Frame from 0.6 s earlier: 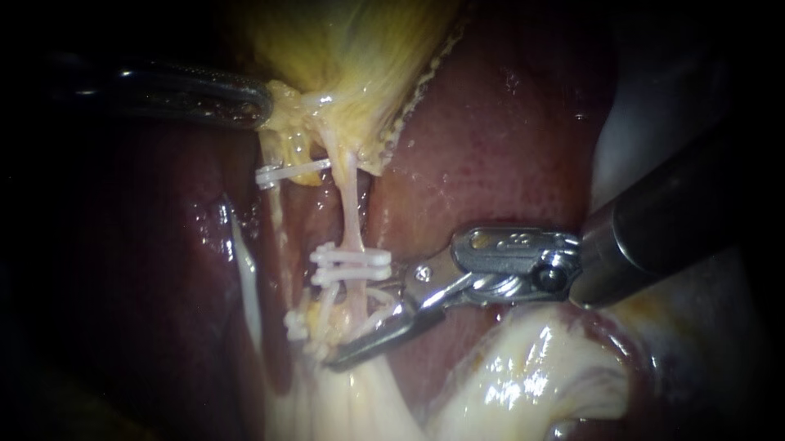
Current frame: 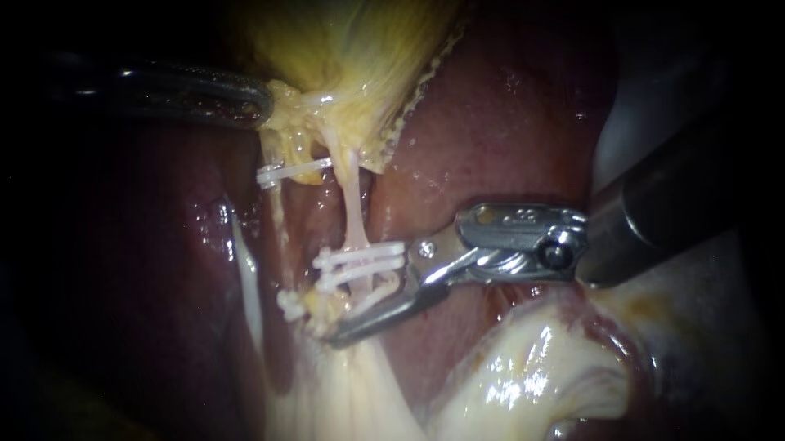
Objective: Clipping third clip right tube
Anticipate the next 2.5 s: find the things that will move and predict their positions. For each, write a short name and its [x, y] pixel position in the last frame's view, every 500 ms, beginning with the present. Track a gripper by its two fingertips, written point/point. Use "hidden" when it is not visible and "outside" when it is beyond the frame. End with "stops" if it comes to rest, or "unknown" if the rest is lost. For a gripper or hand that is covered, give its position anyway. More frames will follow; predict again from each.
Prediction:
white surgical clip: [362, 287] [361, 212] [358, 200] [352, 202] [347, 207] [341, 205]
right gripper: [332, 343]/[323, 269] [321, 257]/[328, 183] [316, 237]/[319, 175] [310, 237]/[307, 181] [305, 241]/[295, 195] [291, 229]/[285, 206]

